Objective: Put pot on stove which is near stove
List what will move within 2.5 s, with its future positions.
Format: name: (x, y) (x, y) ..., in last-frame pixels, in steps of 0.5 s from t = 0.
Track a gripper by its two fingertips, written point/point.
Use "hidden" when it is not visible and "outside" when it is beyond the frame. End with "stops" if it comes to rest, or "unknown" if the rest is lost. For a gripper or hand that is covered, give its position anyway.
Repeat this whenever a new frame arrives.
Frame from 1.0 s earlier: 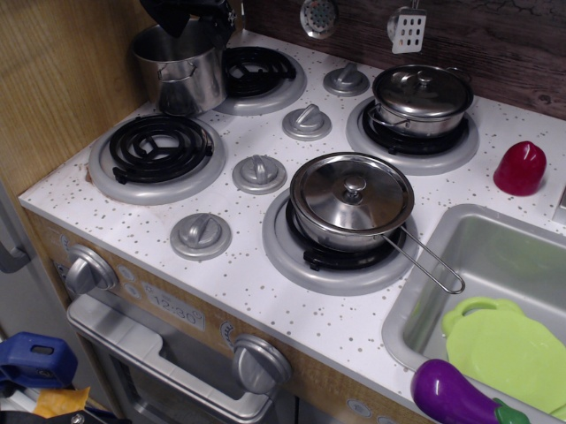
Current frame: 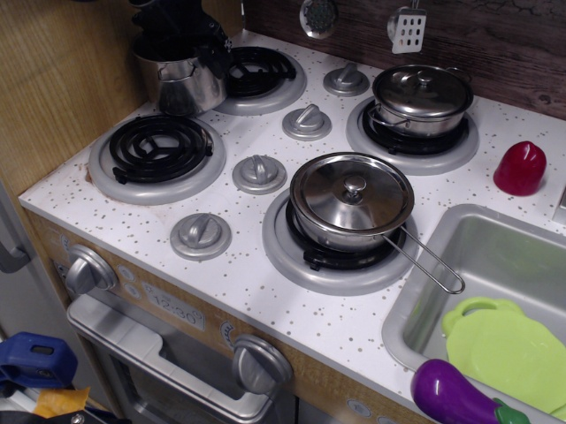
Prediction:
tall steel pot: (180, 68) (184, 70) (180, 70) (163, 73) (157, 93) (149, 108)
black robot gripper: (177, 64)/(220, 79) (198, 70)/(219, 77) (203, 68)/(213, 72) (186, 72)/(197, 76) (183, 90)/(194, 95) (178, 104)/(189, 110)

